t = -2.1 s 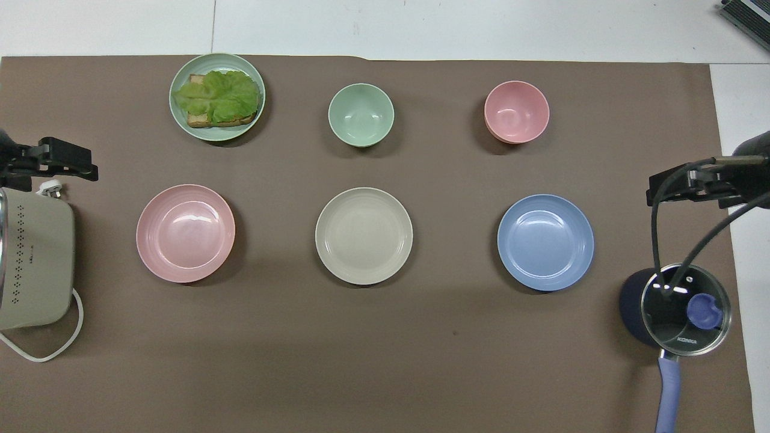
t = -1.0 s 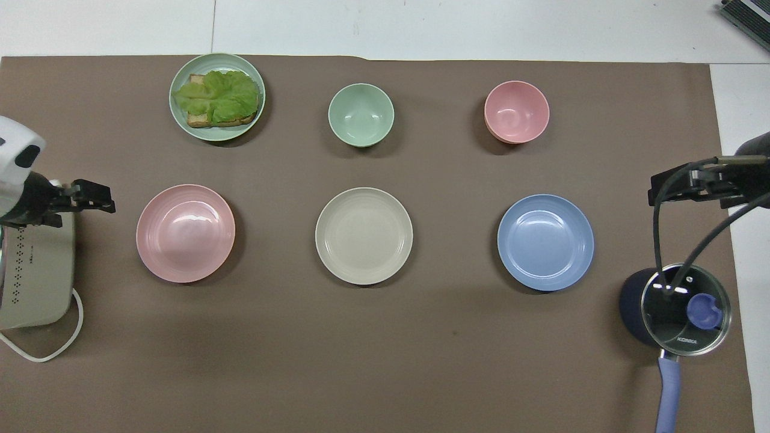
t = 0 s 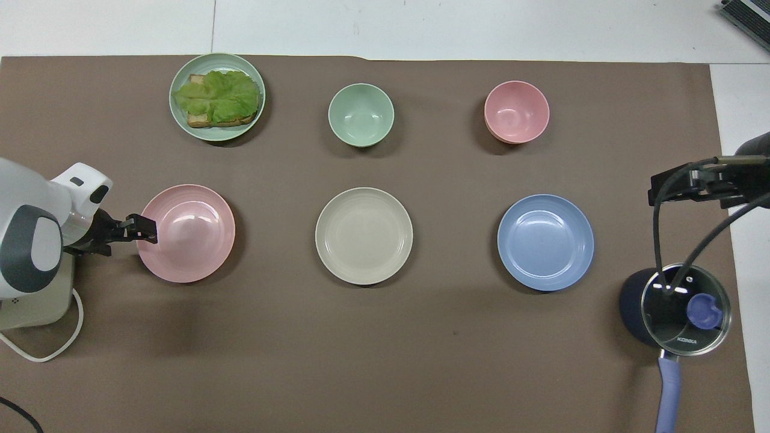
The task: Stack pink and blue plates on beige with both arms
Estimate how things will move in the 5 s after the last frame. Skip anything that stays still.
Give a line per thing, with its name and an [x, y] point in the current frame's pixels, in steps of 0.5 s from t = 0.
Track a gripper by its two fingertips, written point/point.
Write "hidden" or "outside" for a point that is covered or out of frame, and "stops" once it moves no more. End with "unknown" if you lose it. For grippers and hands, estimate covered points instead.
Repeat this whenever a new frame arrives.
pink plate: [185, 233] [186, 235] [187, 238] [207, 234] [295, 229] [348, 225] [363, 235] stops
robot's left gripper: [159, 246]/[116, 258] [151, 254]/[135, 259] [138, 256]/[135, 257] [152, 242]/[149, 243] [269, 243]/[266, 244] [307, 239]/[304, 240] [309, 232]/[272, 245] [216, 202]/[170, 213] [118, 176]/[60, 183] [99, 169]/[34, 176] [100, 186]/[35, 193]
robot's right gripper: [724, 200]/[655, 198] [724, 200]/[655, 198] [724, 200]/[655, 198] [724, 200]/[655, 198] [724, 200]/[655, 198] [724, 200]/[655, 198] [724, 200]/[655, 198] [725, 209]/[656, 207] [716, 186]/[649, 184] [681, 195]/[628, 195] [624, 217]/[584, 215]

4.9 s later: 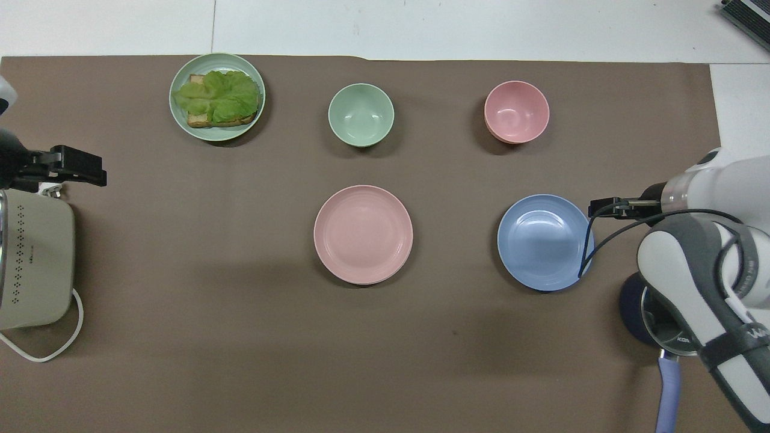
blue plate: [545, 242] [545, 242] [543, 243] [540, 242] [413, 220] [366, 218] [361, 226] [363, 234] stops
robot's right gripper: [636, 213]/[592, 211] [600, 230]/[573, 228] [590, 237]/[582, 236] [580, 227]/[578, 227] [458, 219]/[456, 219] [415, 223]/[413, 223] [413, 230]/[411, 229] [416, 238]/[414, 238] [432, 231]/[403, 228] [510, 207]/[466, 196] [623, 197]/[573, 184]

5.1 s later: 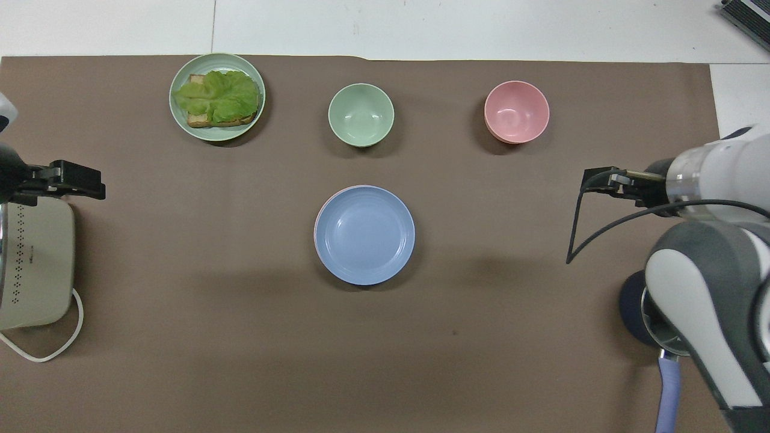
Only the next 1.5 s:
robot's right gripper: [645, 198]/[592, 186] [716, 193]/[649, 181] [724, 193]/[655, 182] [723, 192]/[654, 183]

